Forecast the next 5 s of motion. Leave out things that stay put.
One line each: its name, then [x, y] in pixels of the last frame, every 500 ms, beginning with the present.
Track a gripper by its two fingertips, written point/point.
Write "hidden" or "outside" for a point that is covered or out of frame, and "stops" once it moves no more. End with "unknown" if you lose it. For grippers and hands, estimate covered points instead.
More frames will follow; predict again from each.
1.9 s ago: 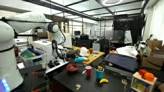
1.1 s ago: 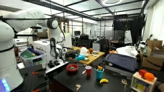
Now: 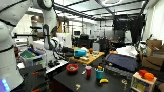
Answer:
light blue plastic cup: [80, 53] [81, 51] [82, 49] [83, 48] [83, 48] [83, 49] [83, 49] [83, 49] [82, 50] [80, 53] [74, 58]
gripper: [78, 52]/[78, 52] [78, 52]/[79, 52] [80, 49]/[80, 49] [81, 47]/[81, 47] [81, 49]/[81, 49] [81, 49]/[81, 49] [81, 49]/[81, 49] [81, 49]/[81, 49] [81, 49]/[81, 49] [78, 52]/[78, 52] [71, 58]/[71, 58]

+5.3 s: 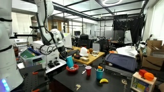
light blue plastic cup: [69, 62] [62, 70] [59, 78] [61, 84] [72, 82] [77, 80] [82, 79] [85, 76] [85, 73] [82, 73] [79, 74]
gripper: [66, 61]/[67, 61] [58, 69]/[59, 69] [55, 75]/[55, 75] [57, 80]/[58, 80] [68, 77]/[69, 77] [73, 76]/[74, 76] [80, 75]/[80, 75] [82, 73]/[83, 73] [83, 70]/[83, 70] [79, 70]/[80, 70] [77, 71]/[77, 71]

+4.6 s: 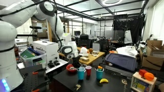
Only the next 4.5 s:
gripper: [78, 70]/[79, 70] [77, 71]/[77, 71] [75, 71]/[77, 71] [74, 70]/[80, 69] [76, 65]/[83, 64] [78, 59]/[85, 57] [75, 58]/[82, 56] [72, 62]/[79, 60] [77, 65]/[83, 62] [83, 63]/[87, 58]

